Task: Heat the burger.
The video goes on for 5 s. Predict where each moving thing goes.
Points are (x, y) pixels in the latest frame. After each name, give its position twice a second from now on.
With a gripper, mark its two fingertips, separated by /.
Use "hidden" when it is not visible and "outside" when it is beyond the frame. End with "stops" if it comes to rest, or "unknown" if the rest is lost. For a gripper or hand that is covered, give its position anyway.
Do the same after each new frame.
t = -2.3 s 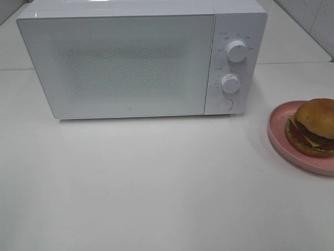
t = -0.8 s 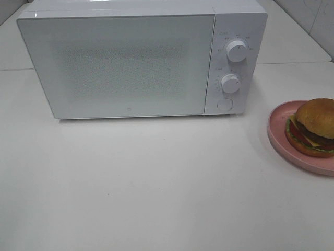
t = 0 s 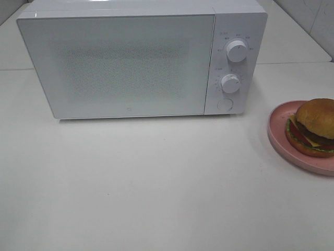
right gripper: outside outside outside outside outside (209, 113)/(211, 110) (214, 108)/(217, 105) (219, 105)/(221, 102) (224, 102)/(226, 99) (223, 106)/(224, 103) (219, 107)/(221, 103)

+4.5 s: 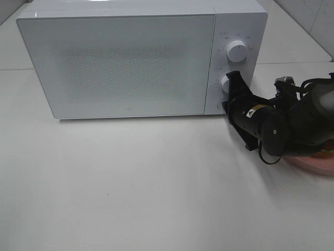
white microwave door: (122, 67) (122, 67) (110, 83) (96, 104) (83, 116) (73, 121) stops
right gripper: (223, 106)/(224, 103) (219, 107)/(221, 103) (219, 106)/(221, 103) (220, 105)/(222, 102) (207, 101)/(209, 97) (190, 101)/(194, 96) (199, 127)/(209, 113) (218, 127)/(236, 116) (233, 141)/(252, 128) (233, 143)/(260, 128) (247, 153)/(277, 136)

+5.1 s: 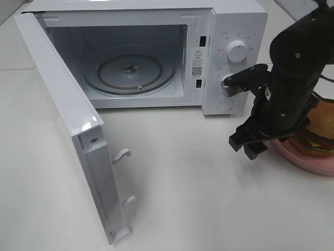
pink plate: (315, 138) (315, 138) (315, 138) (312, 140) (313, 144) (315, 142) (293, 138) (264, 137) (234, 137) (208, 134) (189, 131)
burger: (316, 128) (316, 128) (316, 128) (313, 129) (315, 133) (316, 132) (296, 128) (268, 126) (238, 126) (213, 123) (193, 120)
right gripper: (251, 156)/(282, 139) (262, 167)/(290, 147) (268, 164)/(289, 149) (274, 162)/(286, 151) (280, 166)/(288, 157) (288, 166)/(295, 158) (281, 164)/(286, 157) (265, 164)/(268, 156) (247, 165)/(249, 156) (231, 162)/(233, 154) (219, 158)/(221, 150)

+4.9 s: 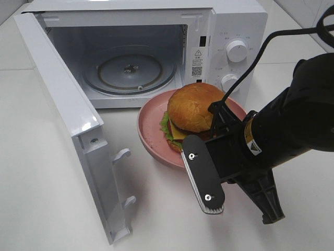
pink plate: (192, 129) (177, 136) (158, 116) (149, 98) (145, 88) (134, 77) (128, 70) (133, 70) (139, 68) (137, 73) (137, 73)
burger: (196, 118) (180, 125) (161, 105) (153, 86) (149, 76) (139, 65) (133, 59) (136, 60) (141, 58) (139, 61) (139, 62)
right gripper: (221, 157)/(223, 149) (211, 162)/(212, 153) (197, 141)/(198, 132) (187, 121)/(188, 113) (180, 107)/(181, 100) (167, 95)/(168, 88) (155, 88)/(156, 81) (148, 89)/(149, 82) (147, 90)/(151, 81) (141, 100)/(154, 84) (133, 100)/(160, 85)

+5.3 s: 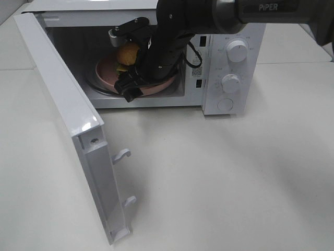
right gripper: (129, 99)/(163, 85) (137, 104)/(170, 94) (160, 108)/(195, 97) (198, 88)/(236, 79) outside outside outside outside outside outside outside

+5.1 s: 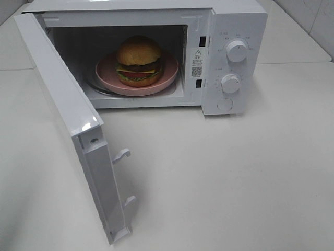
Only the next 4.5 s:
white microwave door: (73, 121) (73, 121) (73, 121) (73, 121) (85, 109) (104, 89) (123, 70) (122, 68) stops
left gripper: outside outside outside (36, 120)/(32, 106) (60, 109)/(57, 97) (100, 91)/(99, 82) (141, 73)/(141, 68) (185, 70)/(185, 65) (206, 72)/(207, 67) (201, 79)/(202, 75)

